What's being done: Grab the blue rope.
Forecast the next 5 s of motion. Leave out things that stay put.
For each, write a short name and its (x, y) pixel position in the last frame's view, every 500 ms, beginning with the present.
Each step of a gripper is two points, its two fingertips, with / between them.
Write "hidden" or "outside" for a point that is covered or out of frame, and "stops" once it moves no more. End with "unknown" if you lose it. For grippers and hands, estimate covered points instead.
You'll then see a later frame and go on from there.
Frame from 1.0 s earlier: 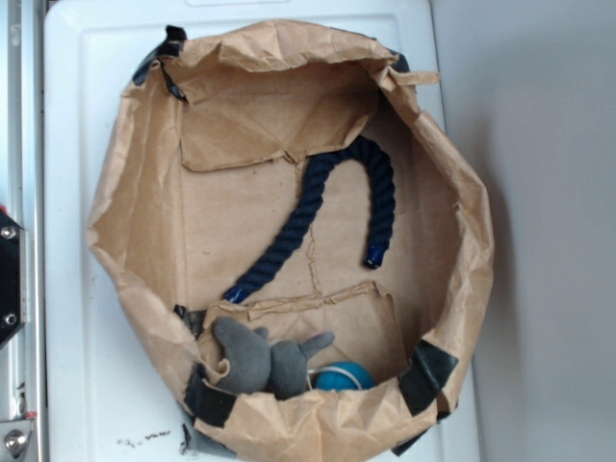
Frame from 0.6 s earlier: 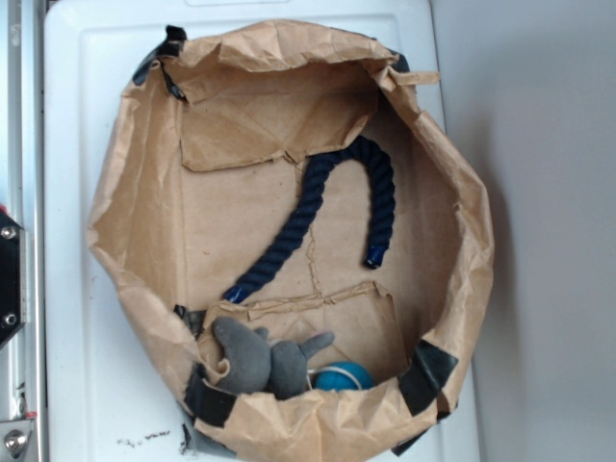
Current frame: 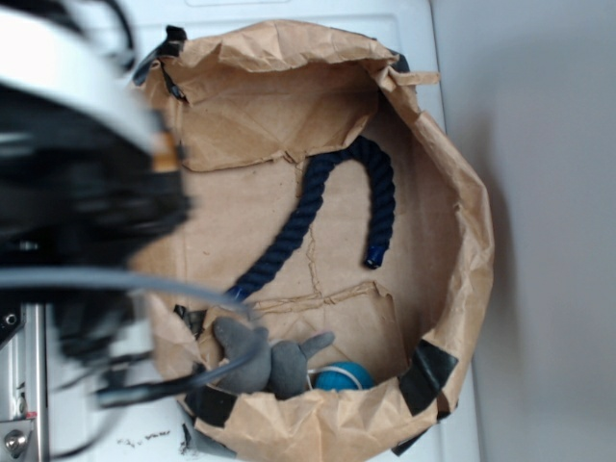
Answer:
black robot gripper: (101, 212)/(101, 294) (245, 200)/(245, 282) (260, 173)/(264, 258) (273, 177)/(283, 257) (286, 180)/(302, 257) (291, 184)/(313, 256) (264, 189)/(291, 258) (256, 182)/(289, 242) (273, 214)/(302, 269) (278, 222)/(298, 262) (283, 231)/(295, 254)

